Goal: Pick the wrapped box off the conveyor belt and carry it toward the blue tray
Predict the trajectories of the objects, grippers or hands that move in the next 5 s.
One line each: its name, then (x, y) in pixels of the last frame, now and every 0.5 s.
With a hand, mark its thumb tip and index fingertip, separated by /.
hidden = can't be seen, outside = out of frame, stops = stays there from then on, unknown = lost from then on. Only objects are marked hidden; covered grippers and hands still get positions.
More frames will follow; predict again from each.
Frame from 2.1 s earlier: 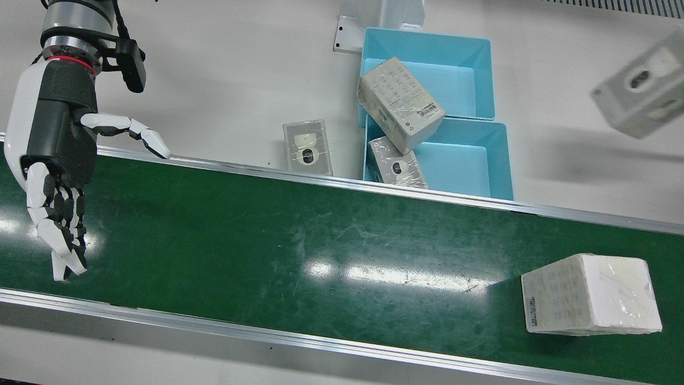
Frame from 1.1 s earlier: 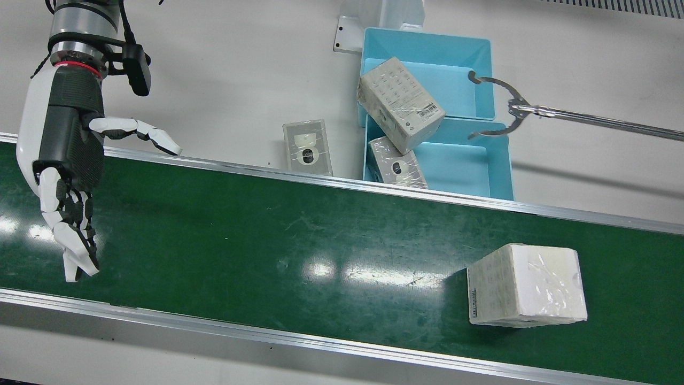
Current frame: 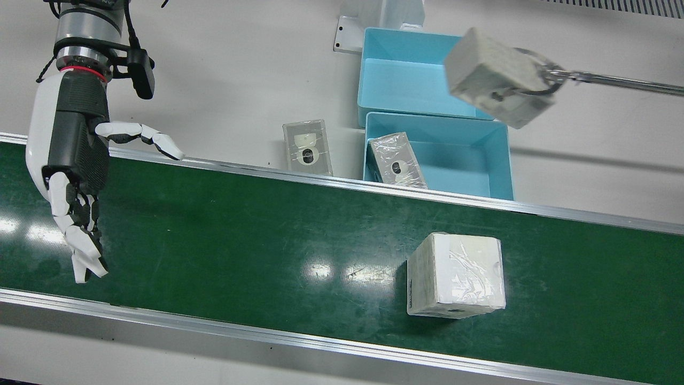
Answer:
white plastic-wrapped box: (455, 276) (427, 272) (399, 268) (378, 265) (360, 262) (333, 259) (301, 254) (269, 250) (301, 197) (348, 139) (388, 99)
metal reacher tool: (588, 78) (615, 98) (642, 118) (638, 118) (625, 114) (620, 112) stops
white five-fingered robot hand: (182, 157)/(105, 274) (196, 161)/(119, 284) (211, 164)/(133, 294) (227, 171)/(151, 304) (243, 179)/(170, 314) (259, 186)/(196, 312) (274, 194)/(227, 303) (288, 201)/(258, 293) (316, 139)/(309, 235) (349, 74)/(360, 174) (382, 42)/(396, 135)

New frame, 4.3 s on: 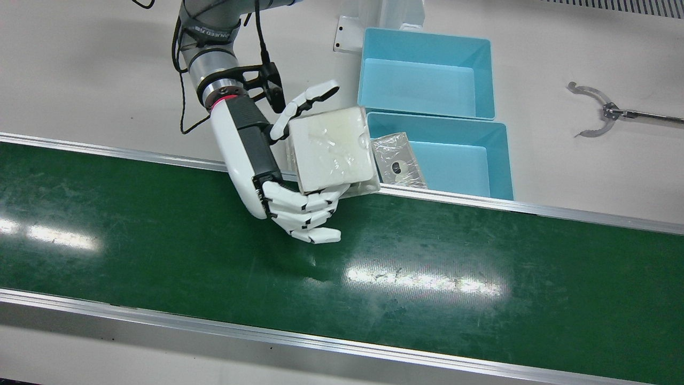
white plastic-wrapped box: (333, 154) (374, 114) (414, 74) (437, 73) (435, 135) (446, 150) (462, 152) (476, 153) stops
white five-fingered robot hand: (337, 86)/(346, 188) (370, 53)/(383, 149) (403, 21)/(420, 110) (425, 1)/(449, 90) (429, 0)/(466, 100) (386, 24)/(401, 135) (329, 55)/(313, 176) (280, 80)/(237, 212) (271, 78)/(222, 218) (261, 77)/(206, 228) (252, 75)/(190, 239)

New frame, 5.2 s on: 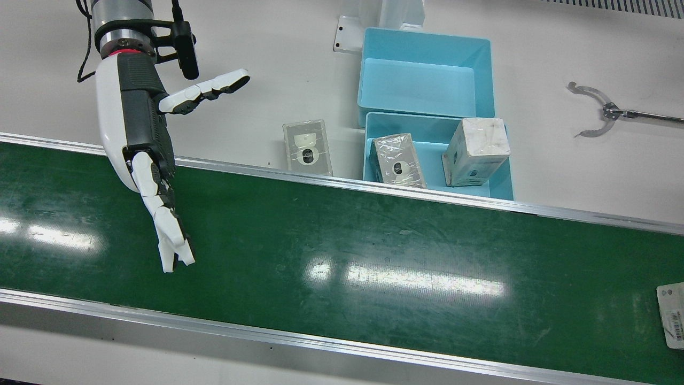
large plastic-wrapped box: (675, 315) (667, 310) (659, 305) (646, 300) (630, 297) (613, 293) (593, 289) (570, 286) (537, 281) (503, 276) (472, 272)
white five-fingered robot hand: (248, 75)/(183, 244) (253, 81)/(200, 257) (258, 86)/(216, 270) (260, 102)/(221, 274) (261, 124)/(217, 272) (262, 146)/(214, 270) (262, 152)/(214, 269) stops

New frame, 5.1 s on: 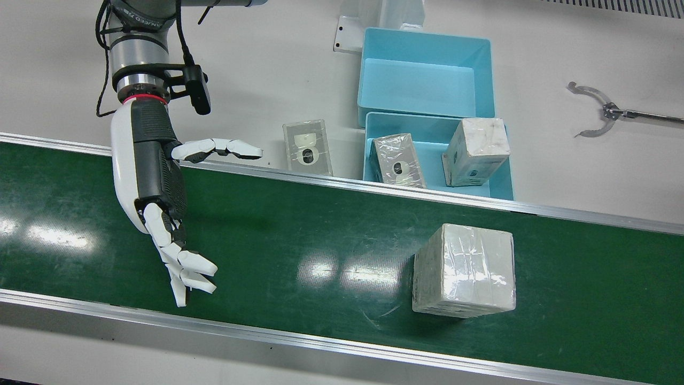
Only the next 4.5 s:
large plastic-wrapped box: (465, 271) (441, 267) (417, 264) (387, 260) (357, 256) (325, 252) (318, 223) (350, 152) (382, 81) hidden
white five-fingered robot hand: (262, 153)/(216, 271) (265, 156)/(214, 278) (268, 160)/(213, 285) (283, 174)/(229, 299) (298, 186)/(250, 308) (310, 189)/(271, 306) (325, 166)/(300, 279) (344, 98)/(346, 209) (364, 30)/(392, 140) (416, 5)/(448, 49)

